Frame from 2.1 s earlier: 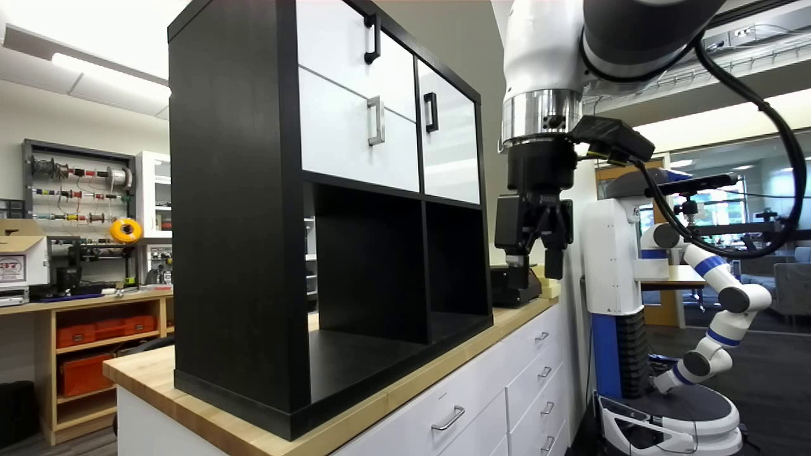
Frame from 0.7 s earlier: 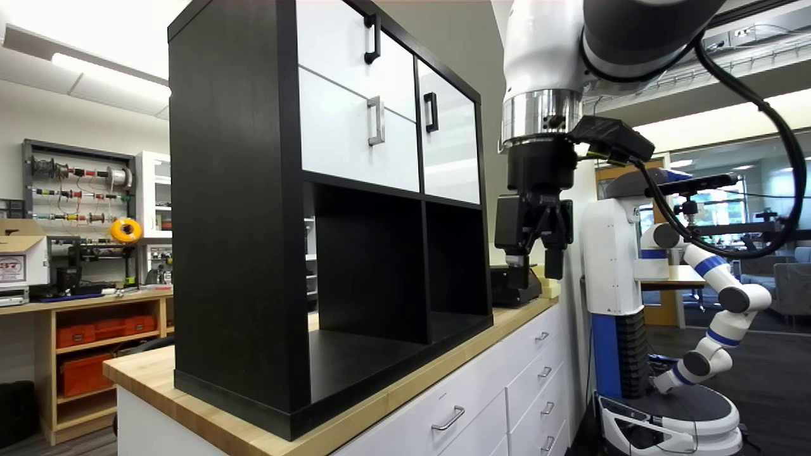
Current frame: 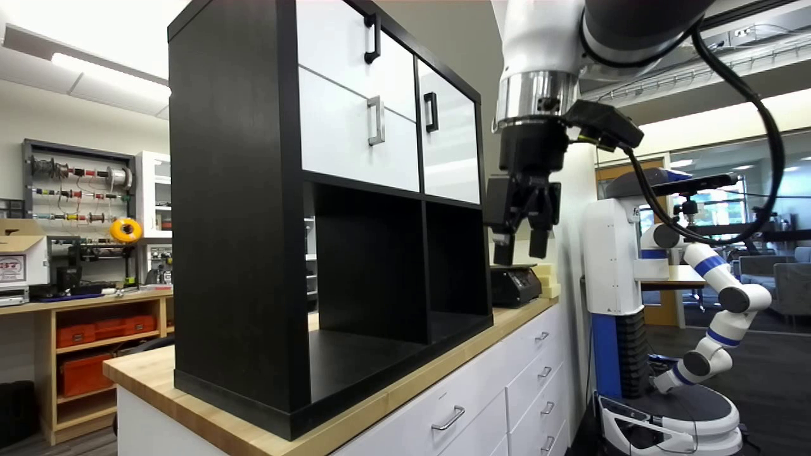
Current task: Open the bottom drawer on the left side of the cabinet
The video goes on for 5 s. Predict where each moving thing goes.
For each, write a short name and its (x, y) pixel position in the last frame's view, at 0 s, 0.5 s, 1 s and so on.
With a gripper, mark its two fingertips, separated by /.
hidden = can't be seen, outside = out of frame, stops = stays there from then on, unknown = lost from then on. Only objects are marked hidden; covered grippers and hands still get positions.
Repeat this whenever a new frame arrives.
gripper: (535, 258)/(504, 265) (510, 213)/(478, 215) (510, 215)/(478, 216) (498, 192)/(465, 190) (480, 148)/(447, 142) (462, 94)/(427, 80) (444, 53)/(405, 33) (437, 49)/(397, 29) (438, 49)/(397, 29) (437, 48)/(397, 29) (432, 62)/(392, 44)

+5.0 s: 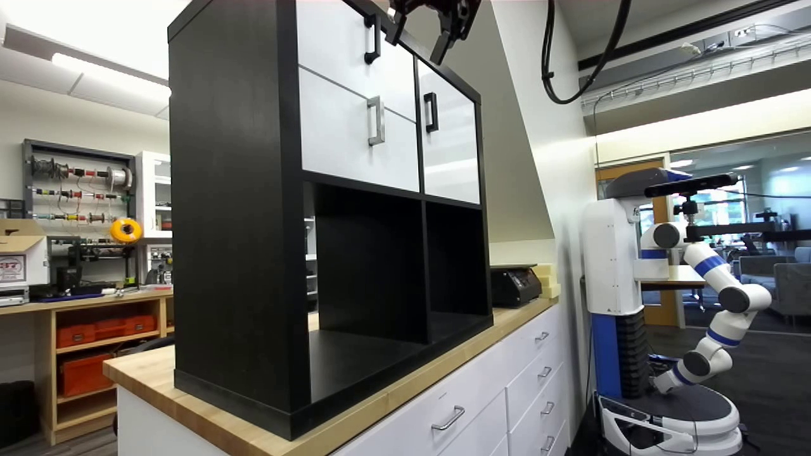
white drawer with silver handle: (359, 133) (359, 133) (359, 133) (359, 133) (359, 133) (359, 133) (359, 133) (359, 133) (363, 131) (375, 126) (392, 120)
gripper: (432, 62)/(392, 44) (434, 95)/(396, 84) (430, 109)/(395, 102) (415, 128)/(385, 122) (406, 131)/(377, 124) (398, 134)/(377, 129) (384, 128)/(378, 126) (383, 127)/(378, 125) (389, 124)/(385, 122) (416, 113)/(412, 111) (449, 102)/(446, 100)

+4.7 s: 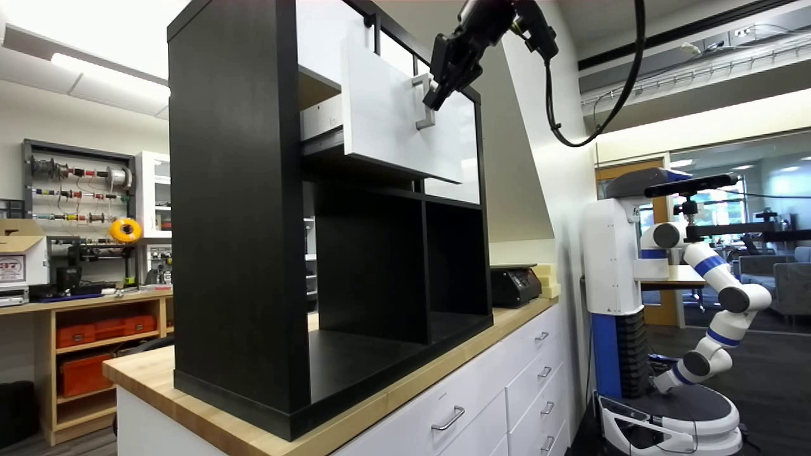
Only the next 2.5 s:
white drawer with silver handle: (383, 123) (401, 117) (411, 114) (418, 111) stops
gripper: (432, 107)/(429, 106) (463, 98)/(459, 96) (489, 90)/(486, 88) (516, 115)/(507, 109) (551, 123)/(536, 110) (594, 115)/(582, 96)

